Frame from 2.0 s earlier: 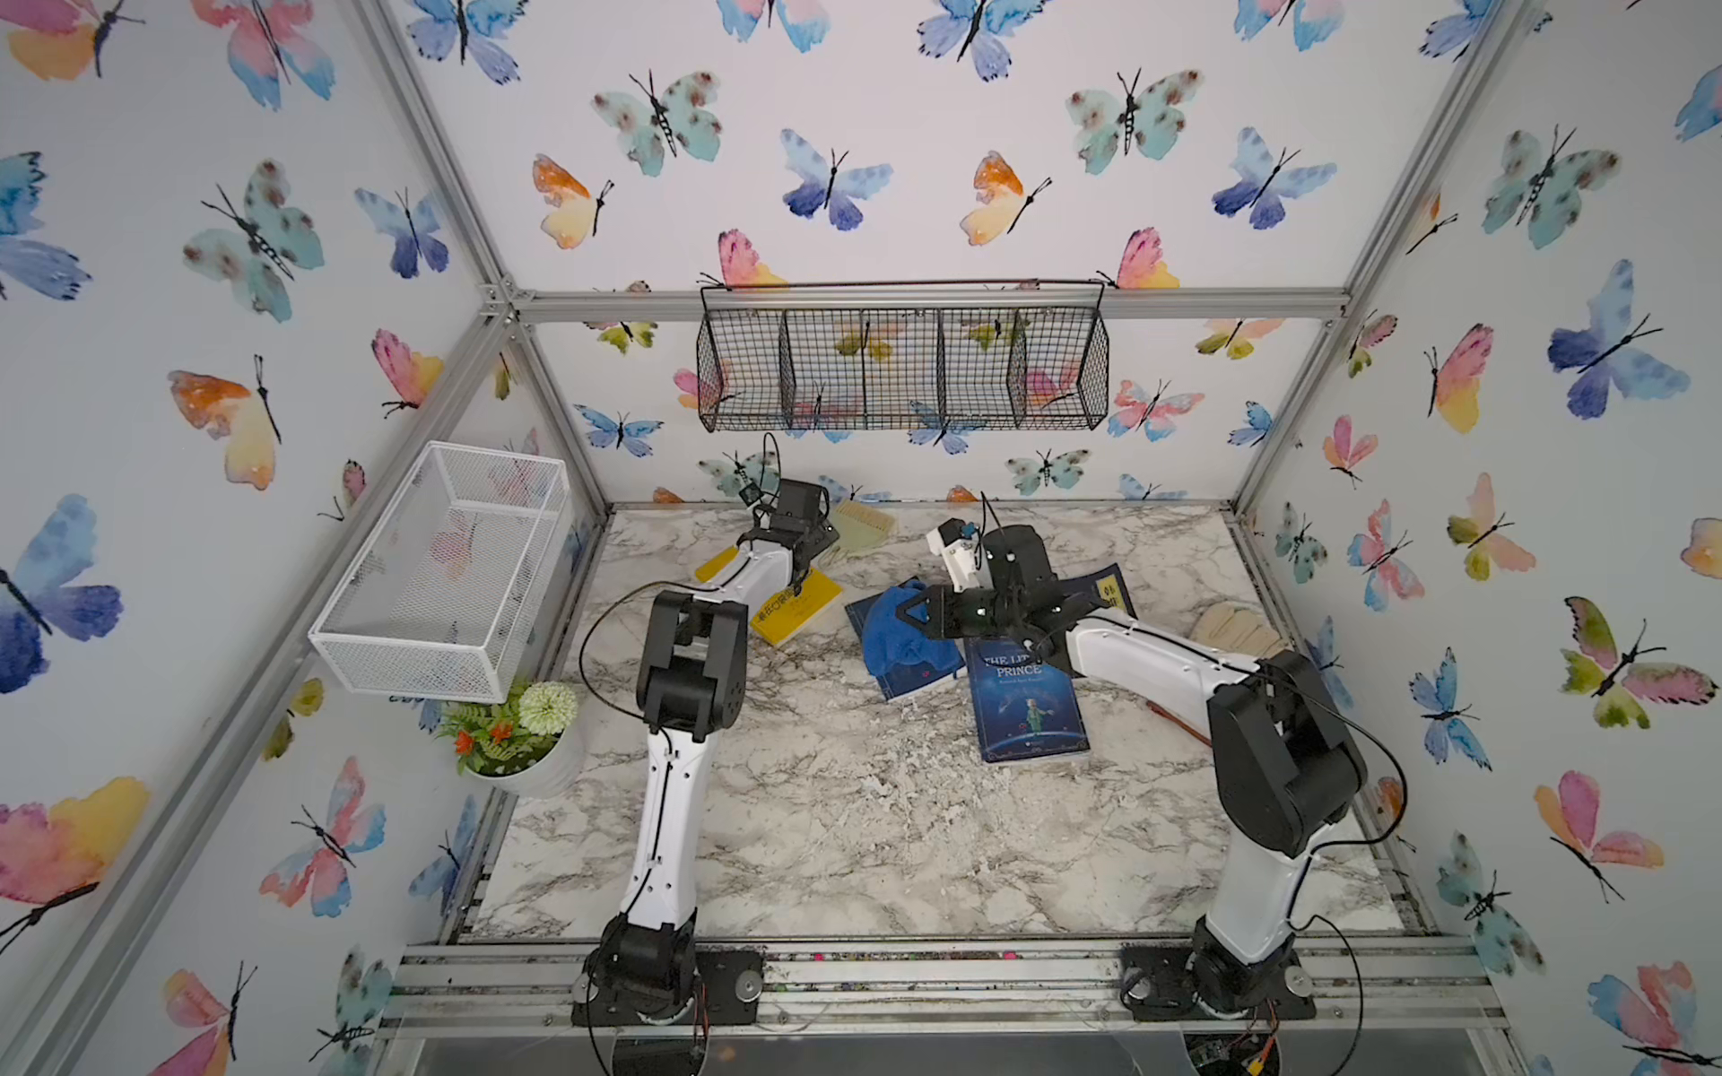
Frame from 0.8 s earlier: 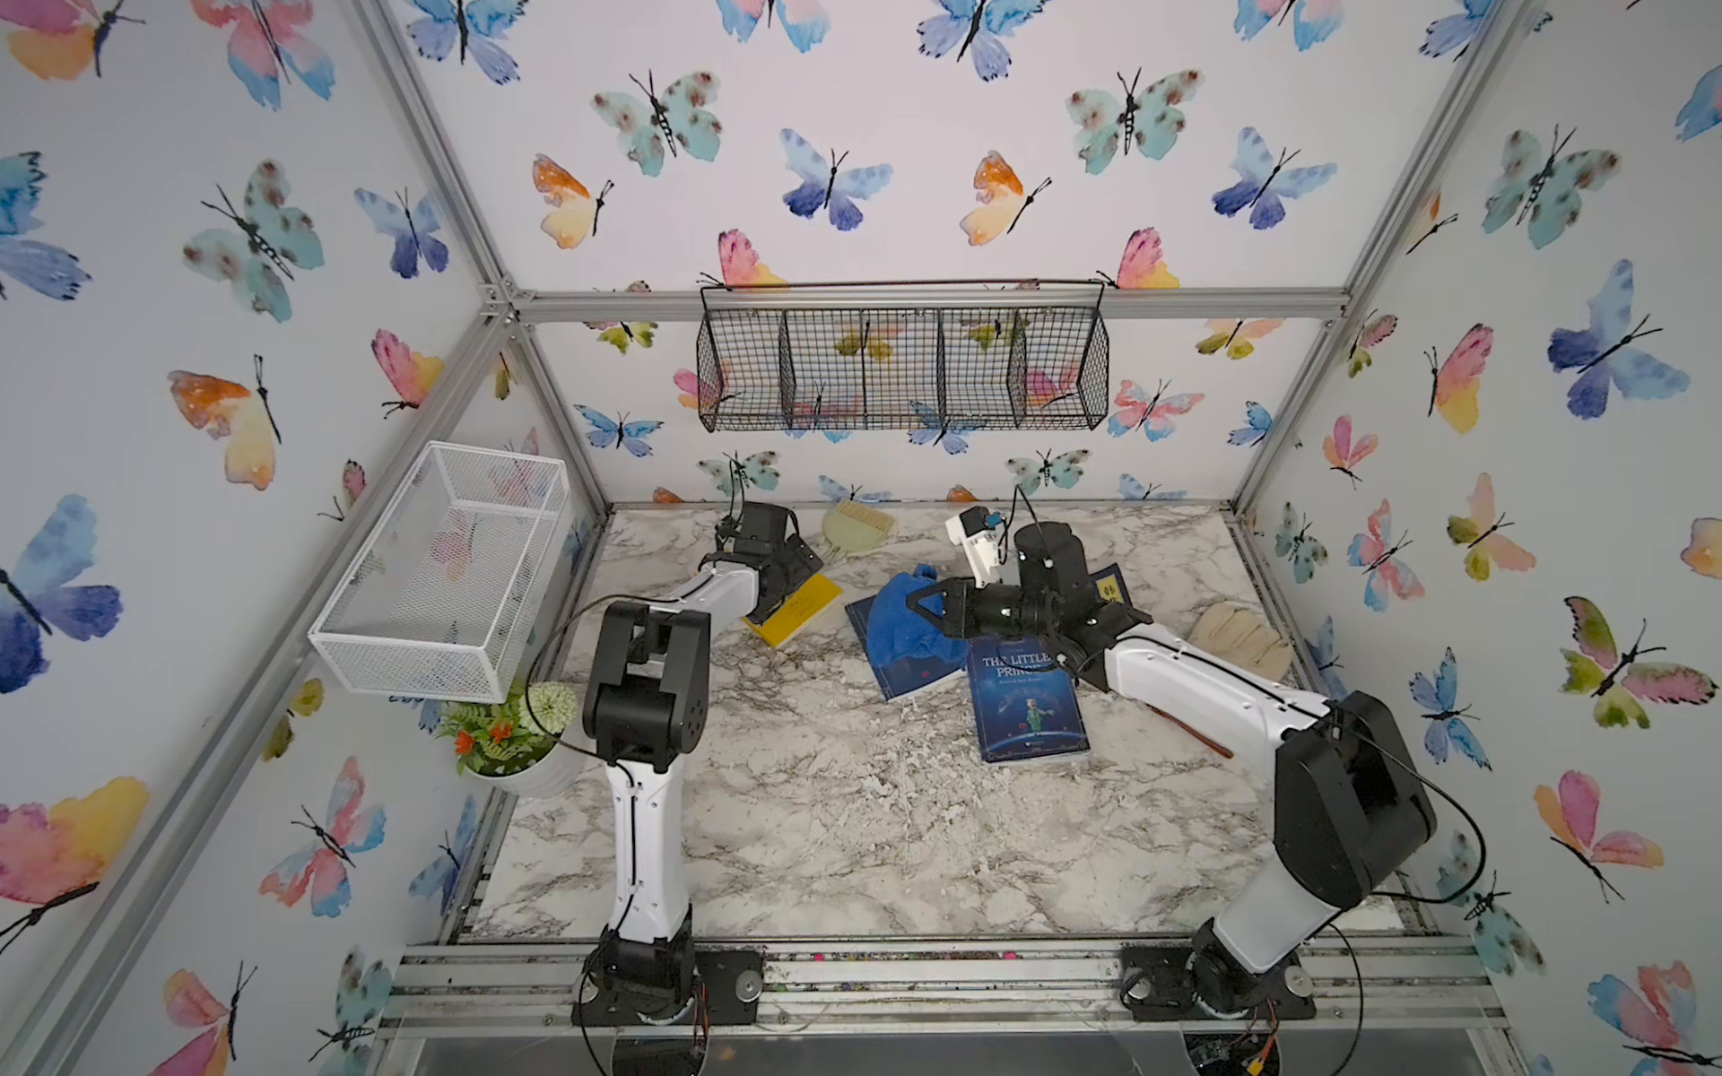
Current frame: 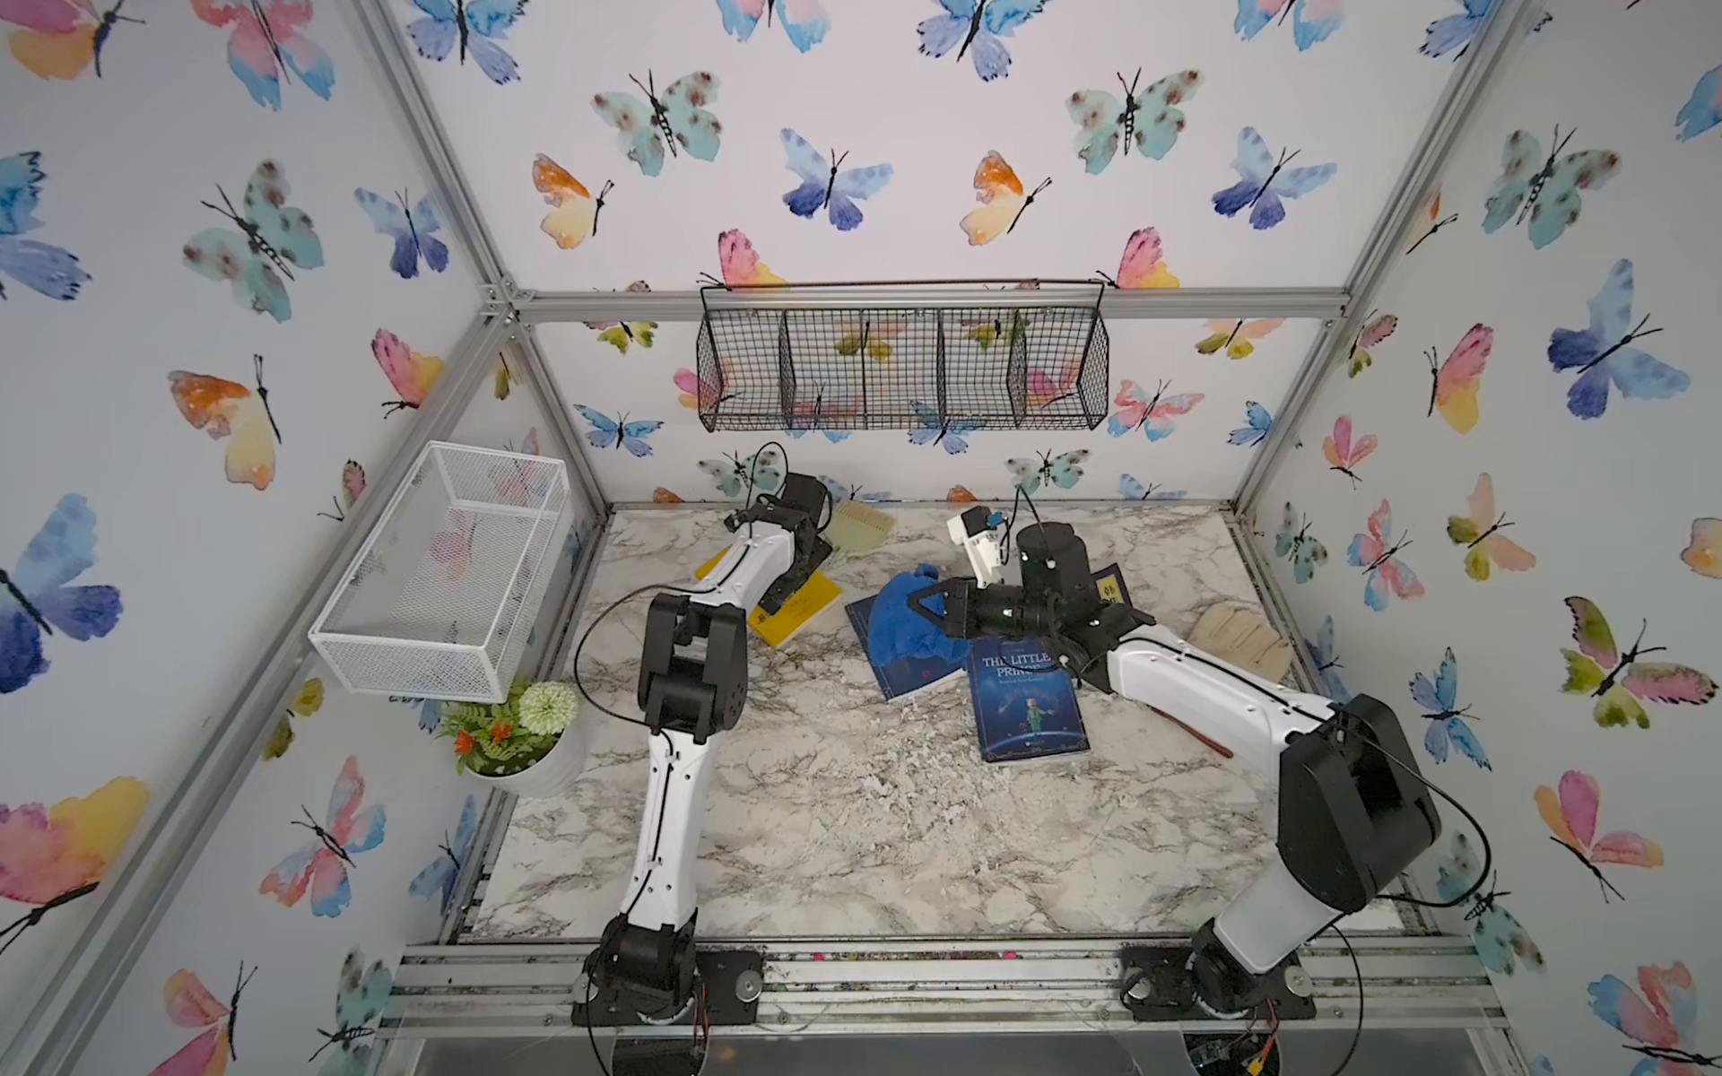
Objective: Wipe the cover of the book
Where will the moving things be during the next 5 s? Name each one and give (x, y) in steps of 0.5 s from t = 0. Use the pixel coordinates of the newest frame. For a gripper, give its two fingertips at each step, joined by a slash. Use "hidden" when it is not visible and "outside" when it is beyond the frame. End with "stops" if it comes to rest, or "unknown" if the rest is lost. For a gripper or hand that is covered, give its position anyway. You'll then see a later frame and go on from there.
blue cloth: (912, 619) (913, 615) (914, 610) (915, 610) (908, 610) (881, 590) (848, 564) (828, 580) (819, 612) (832, 636) (818, 640)
yellow book: (770, 584) (770, 584) (770, 584) (770, 584) (770, 584) (770, 584) (770, 584) (764, 589) (763, 603) (779, 626) (787, 633)
navy book with yellow label: (904, 640) (904, 640) (904, 640) (904, 640) (904, 640) (904, 640) (904, 640) (901, 657) (902, 688) (910, 710) (912, 713)
robot's left gripper: (766, 609)/(803, 568) (767, 618)/(809, 584) (765, 636)/(811, 605) (764, 657)/(812, 622) (749, 641)/(799, 609) (695, 595)/(735, 553) (686, 596)/(719, 549) (693, 599)/(730, 555) (710, 603)/(749, 562) (740, 646)/(780, 603) (736, 674)/(774, 637)
robot's right gripper: (909, 599)/(912, 599) (911, 597)/(914, 597) (914, 591)/(917, 591) (914, 588)/(917, 587) (903, 604)/(906, 604) (867, 575)/(870, 575) (837, 535)/(839, 536) (822, 561)/(824, 563) (799, 614)/(801, 615) (819, 639)/(821, 640) (831, 585)/(834, 586)

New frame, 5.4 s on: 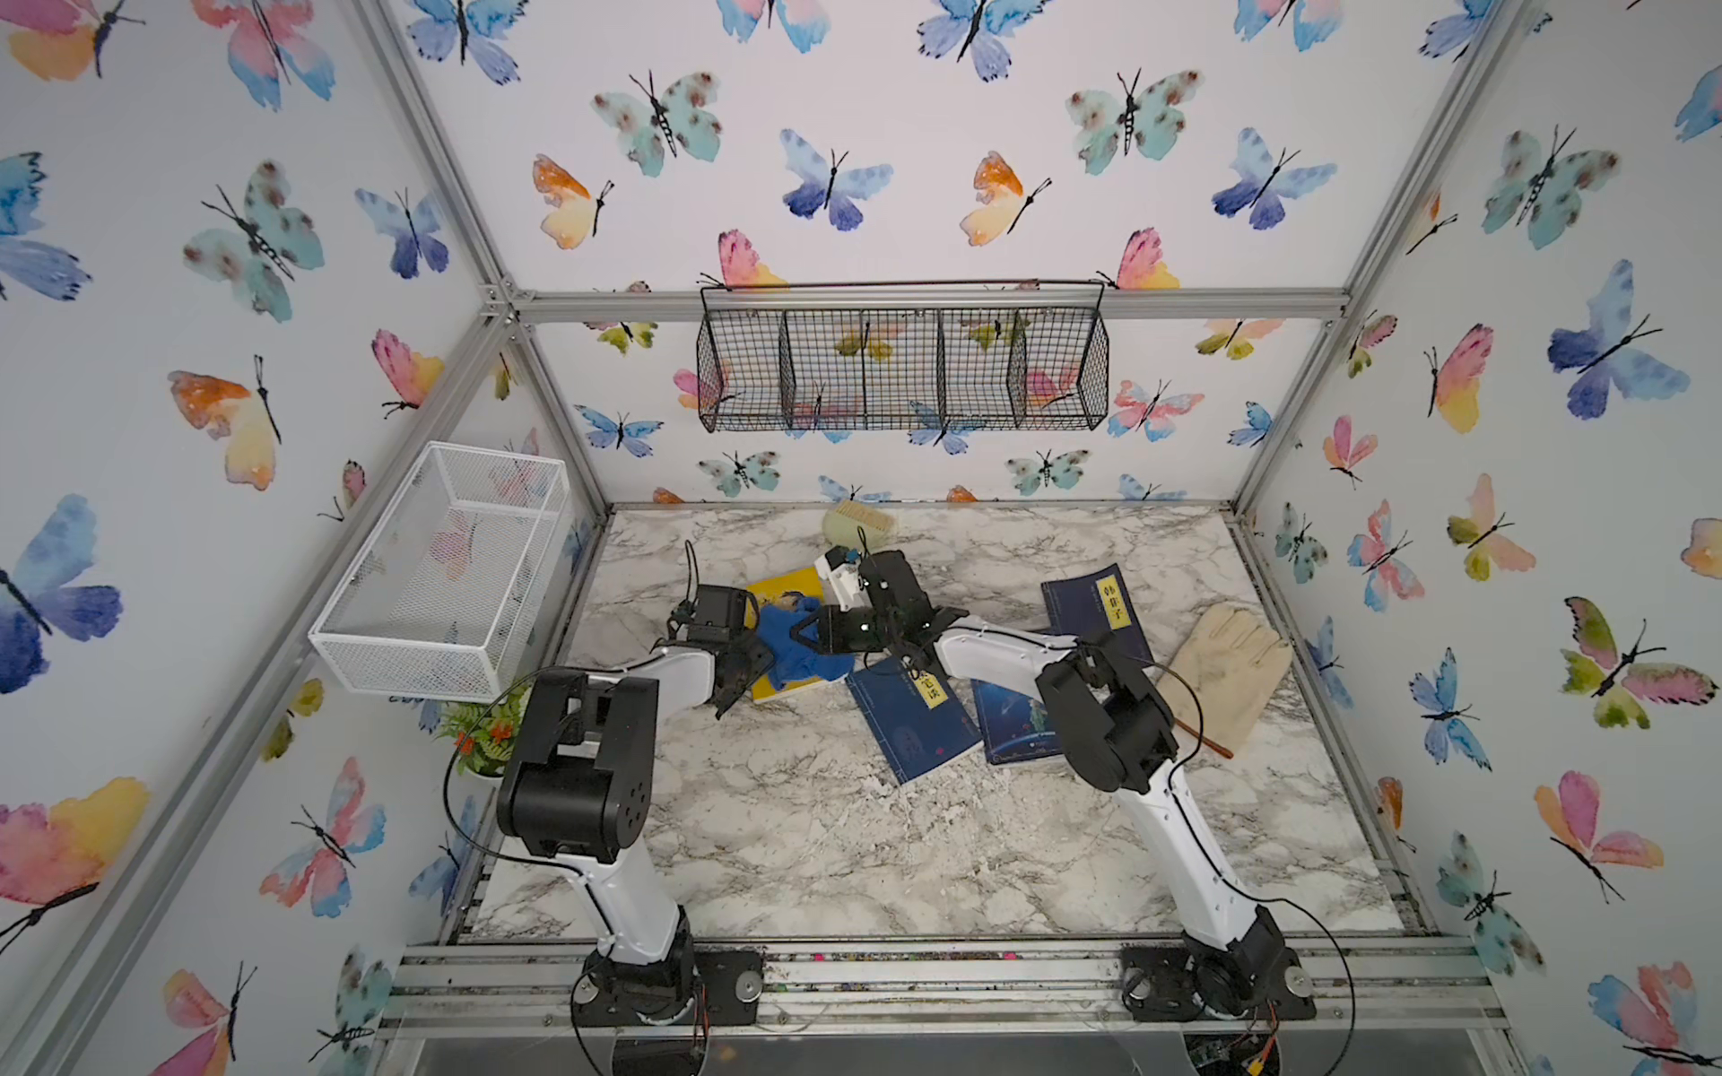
blue cloth: (799, 640) (786, 616) (783, 612) (786, 619) (802, 648) (787, 620) (798, 604) (801, 617) (784, 630) (793, 653) (780, 628)
robot's right gripper: (789, 630)/(793, 630) (771, 607)/(774, 607) (798, 647)/(802, 648) (774, 611)/(777, 611) (795, 653)/(799, 653) (768, 624)/(772, 623) (794, 591)/(798, 591) (798, 638)/(802, 637) (770, 635)/(773, 634) (785, 653)/(788, 652) (780, 643)/(784, 643)

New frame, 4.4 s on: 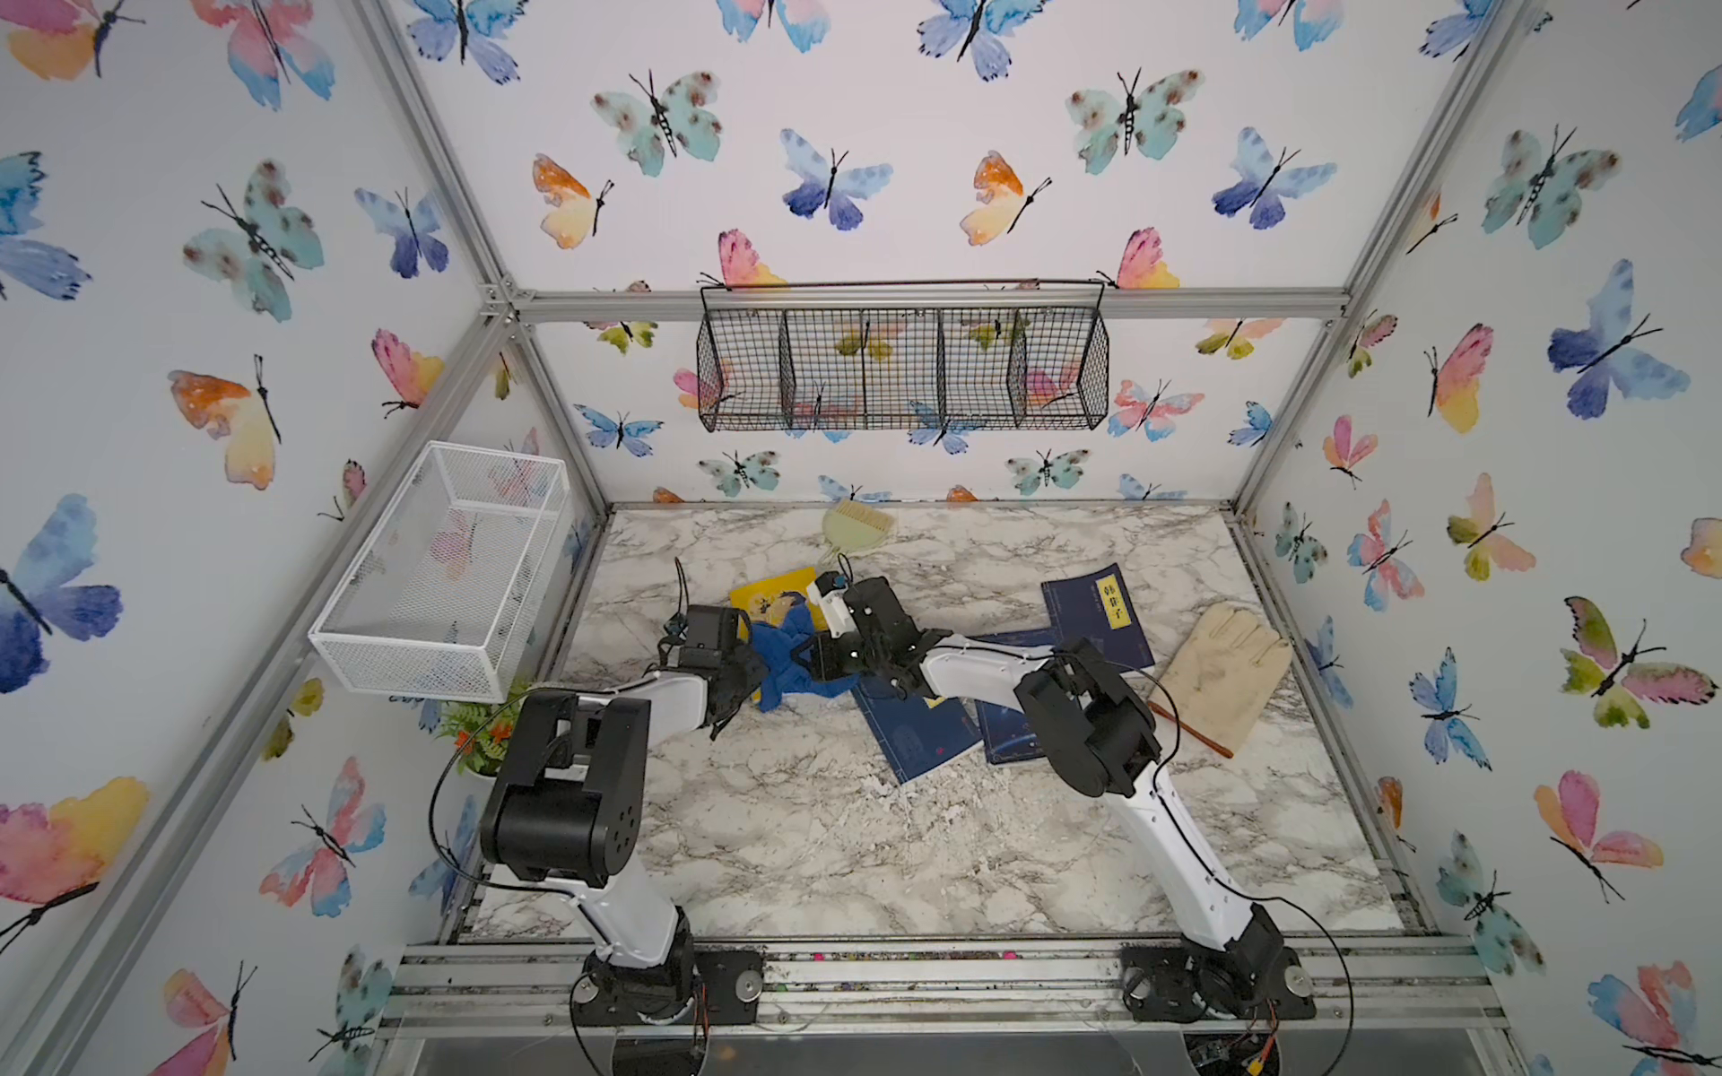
blue cloth: (796, 659) (780, 629) (778, 621) (786, 604) (794, 610) (791, 622) (785, 626) (794, 640) stops
robot's right gripper: (789, 658)/(792, 657) (771, 636)/(774, 635) (775, 621)/(778, 621) (796, 591)/(799, 591) (776, 611)/(779, 612) (798, 638)/(802, 638) (786, 623)/(790, 622) (782, 634)/(786, 633) (780, 653)/(784, 652) (779, 666)/(783, 665) (764, 642)/(768, 641)

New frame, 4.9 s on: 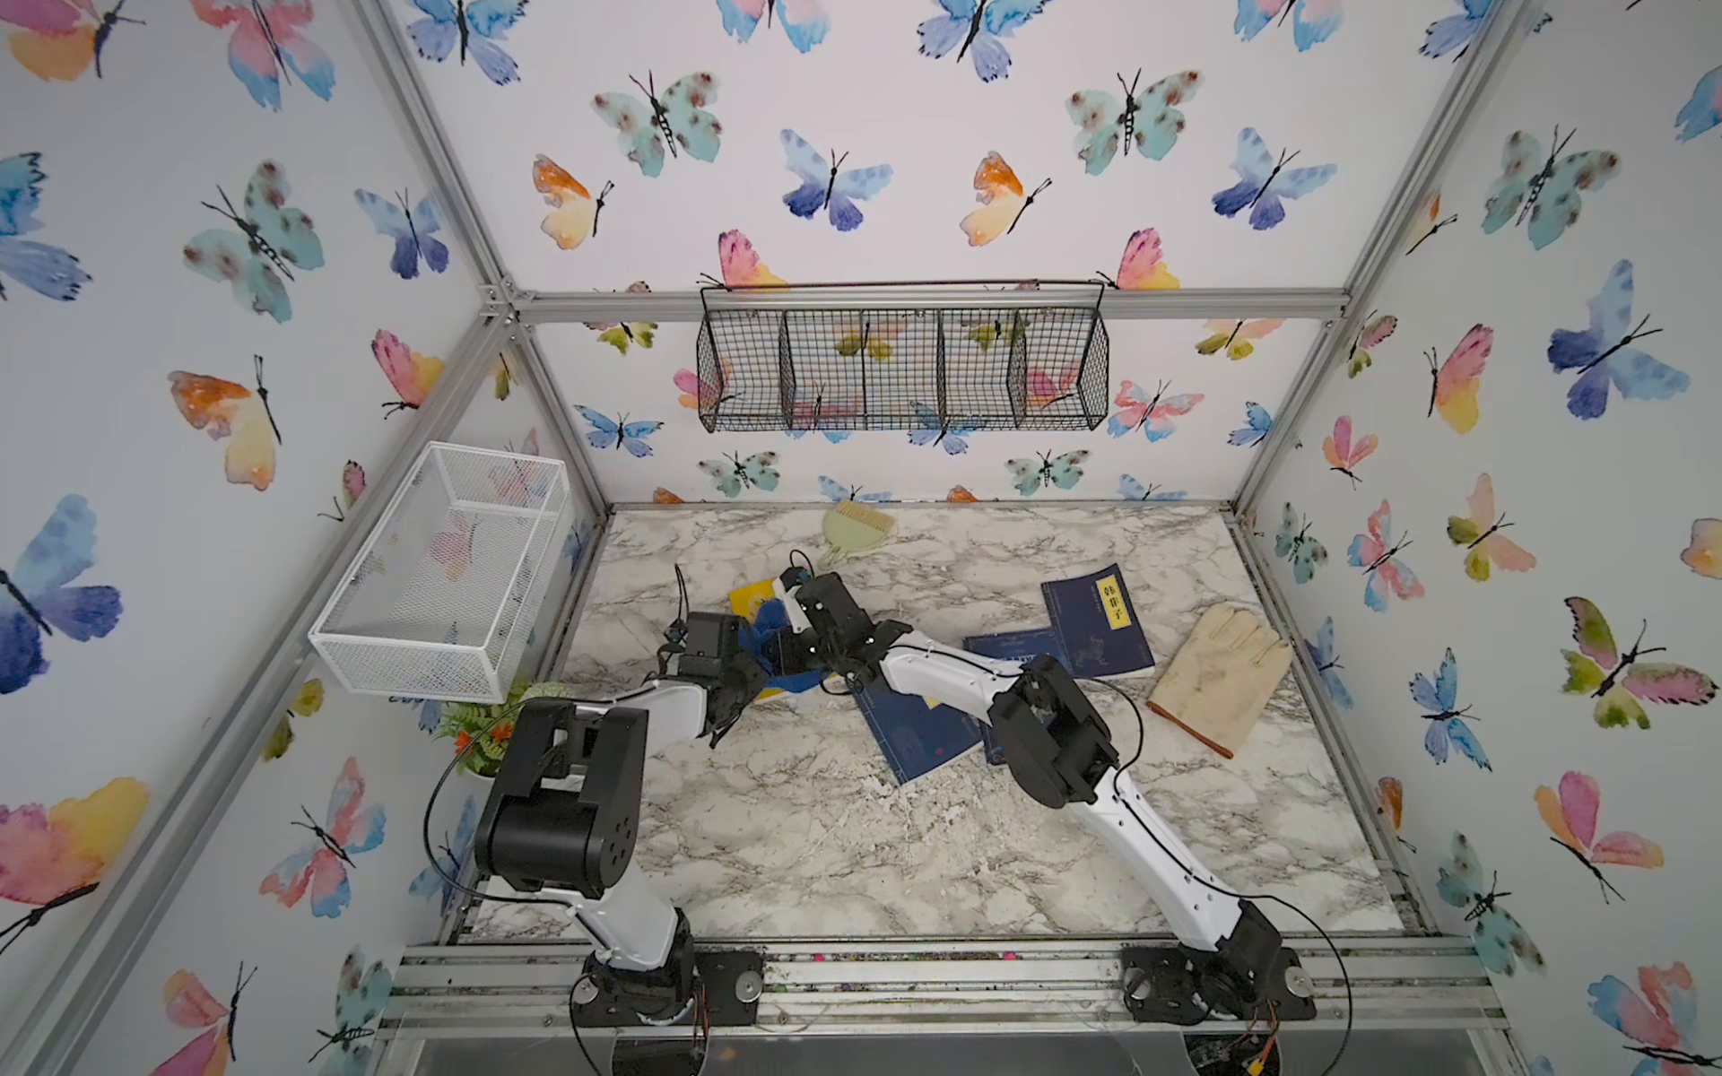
blue cloth: (778, 646) (794, 636) (801, 623) (796, 611) (786, 607) (770, 619) (767, 627) (779, 622) (809, 628) (825, 621) (866, 557)
robot's right gripper: (764, 650)/(768, 650) (793, 627)/(797, 627) (787, 609)/(791, 609) (810, 625)/(813, 625) (797, 615)/(801, 615) (758, 627)/(762, 627) (787, 655)/(791, 654) (784, 623)/(788, 622) (794, 623)/(798, 623) (822, 613)/(826, 613) (849, 539)/(854, 539)

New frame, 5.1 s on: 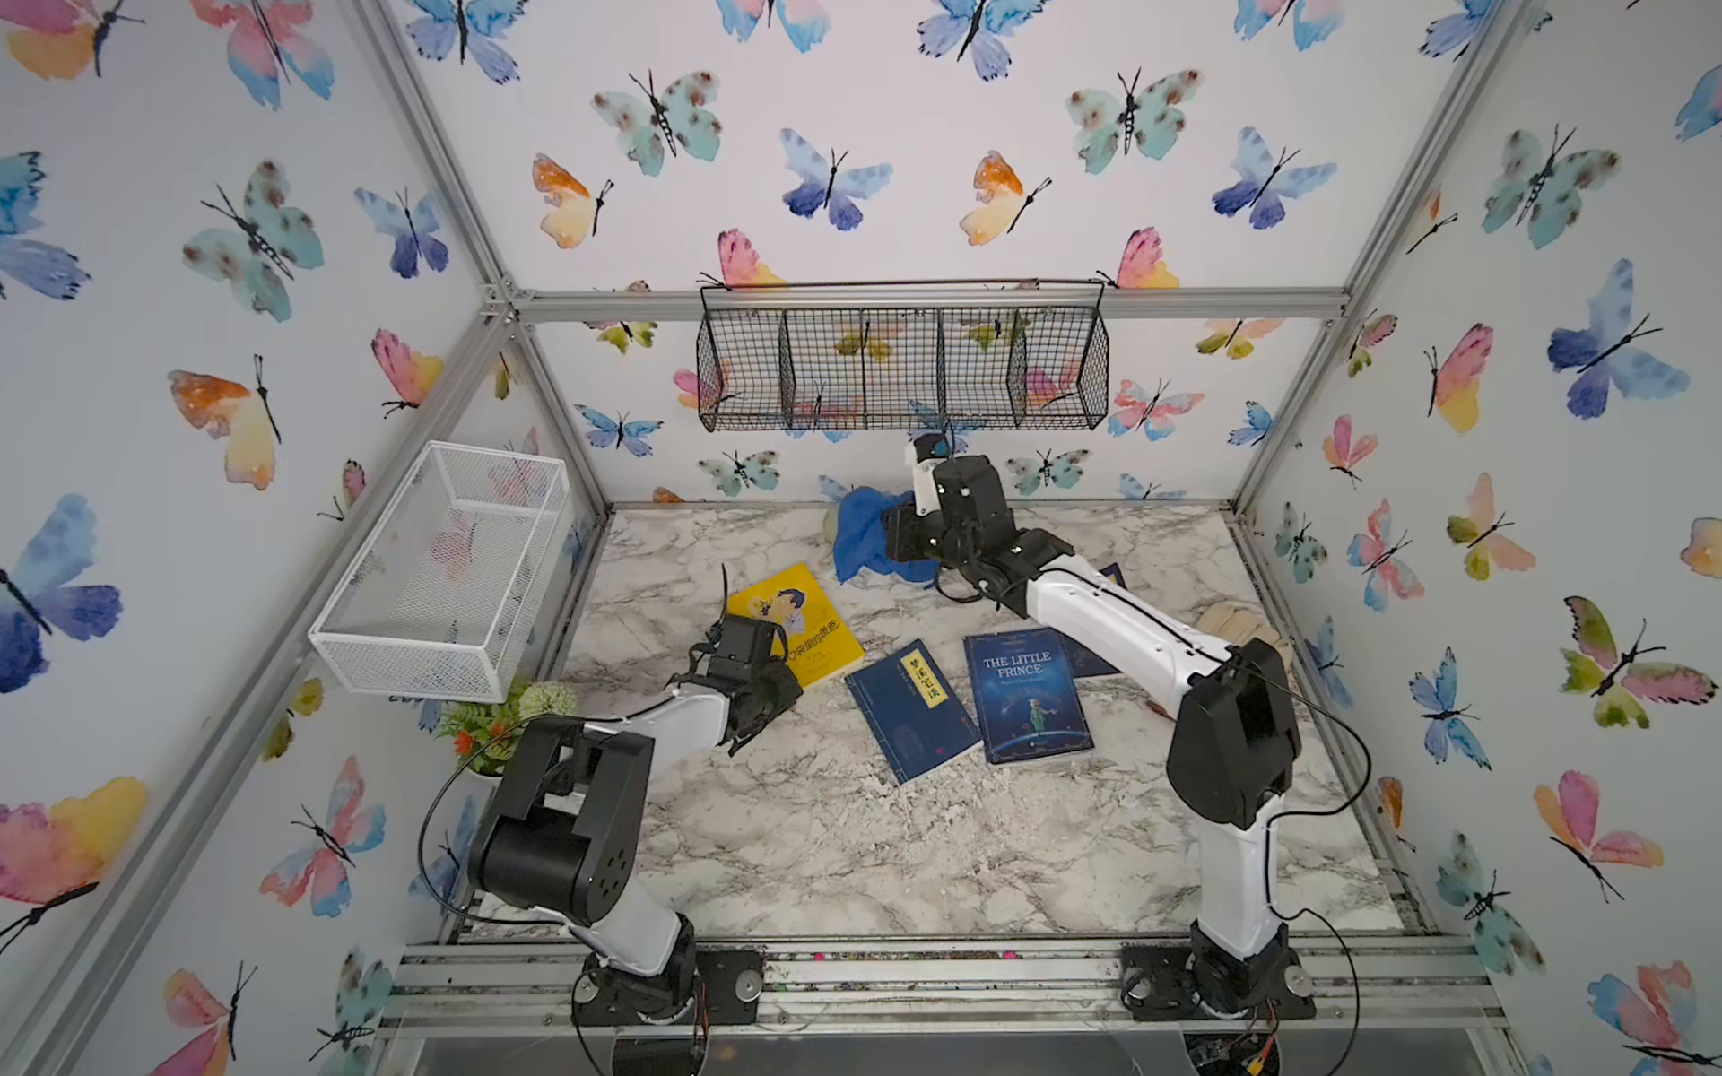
blue cloth: (880, 535) (1103, 592) (1144, 667) (1187, 724) (1187, 718) (1177, 714) stops
robot's left gripper: (779, 696)/(788, 689) (872, 654)/(885, 650) (891, 669)/(905, 666) (896, 663)/(909, 661) (885, 677)/(902, 674) (986, 682)/(1027, 684) (1086, 700)/(1124, 710) (1098, 695)/(1135, 704) (1106, 689)/(1143, 698) (1117, 684)/(1150, 691) (1137, 697)/(1138, 697)
robot's right gripper: (883, 515)/(888, 515) (1090, 561)/(1095, 562) (1159, 640)/(1165, 643) (1185, 697)/(1225, 724) (1181, 642)/(1235, 681) (1164, 669)/(1215, 711) (1163, 662)/(1212, 706) (1174, 644)/(1222, 688) stops

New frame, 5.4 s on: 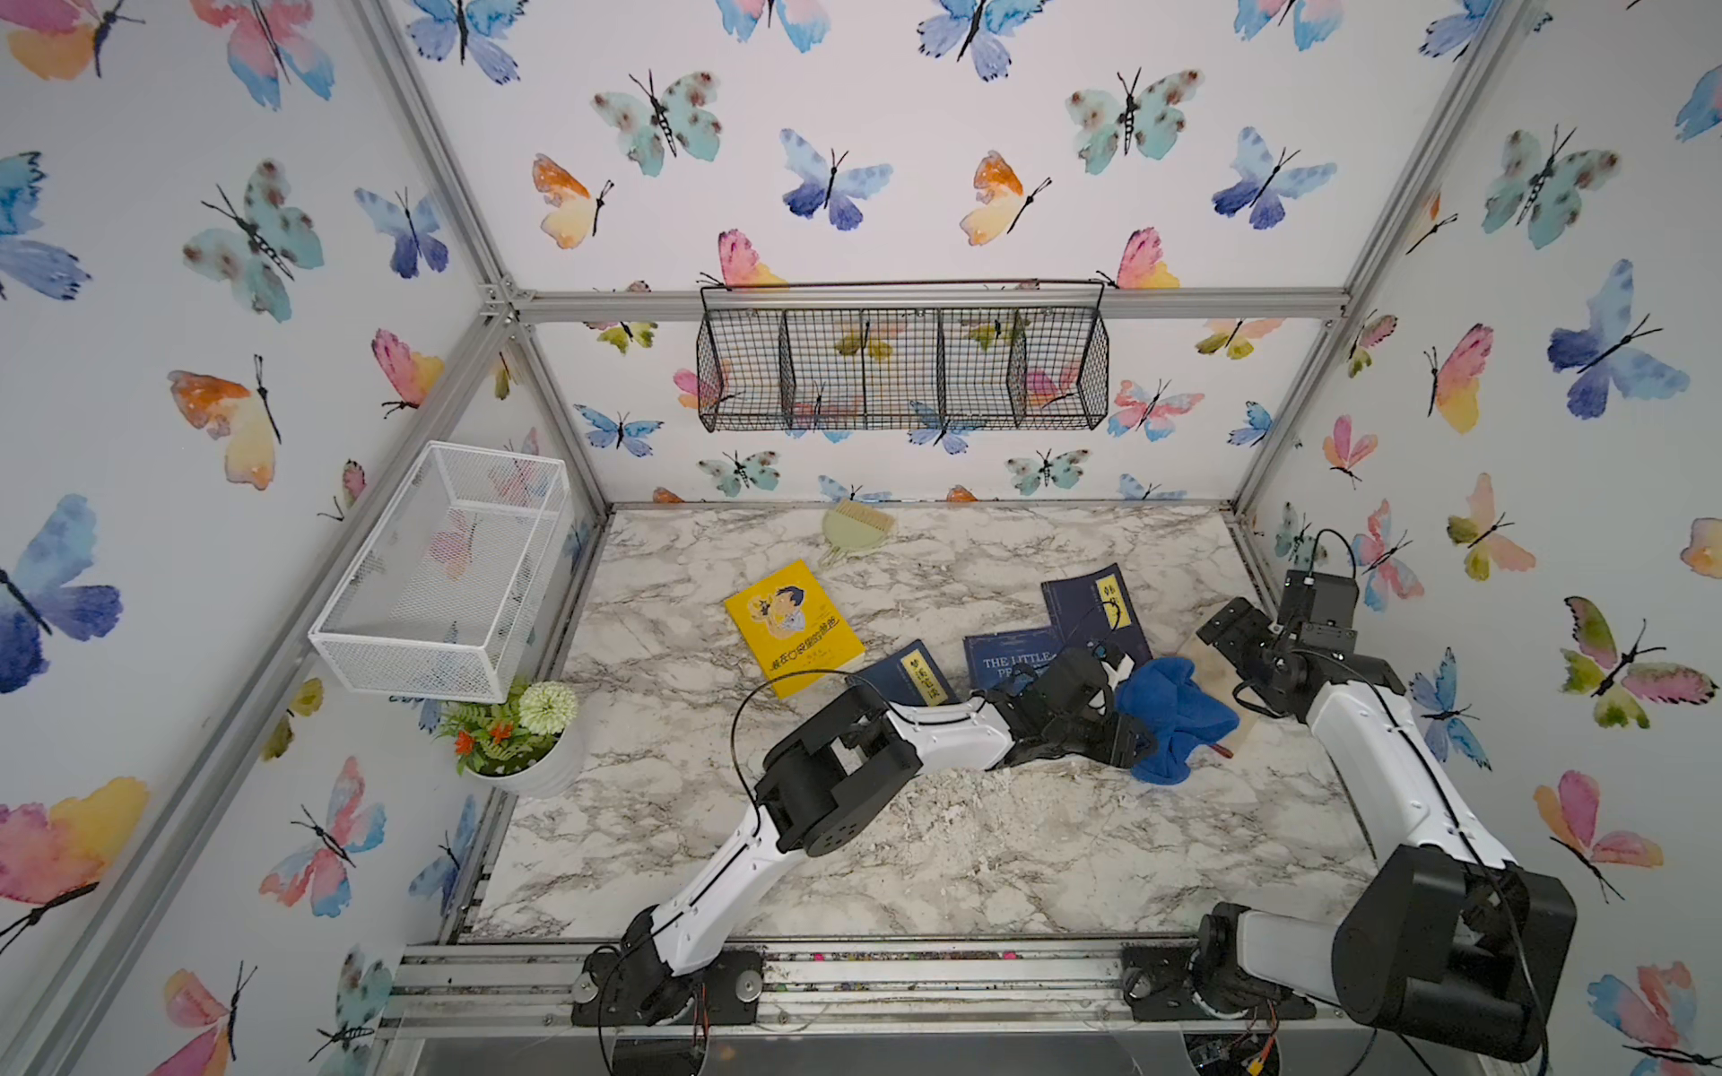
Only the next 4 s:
robot's left gripper: (1118, 728)/(1152, 738) (1020, 686)/(1085, 714) (951, 665)/(1019, 687) (917, 660)/(985, 673) (800, 633)/(868, 625) (666, 672)/(736, 658) (634, 700)/(706, 683) (650, 668)/(721, 658) (650, 668)/(721, 658)
robot's right gripper: (1211, 622)/(1258, 671) (1198, 613)/(1247, 665) (1179, 621)/(1240, 653) (1134, 657)/(1203, 668) stops

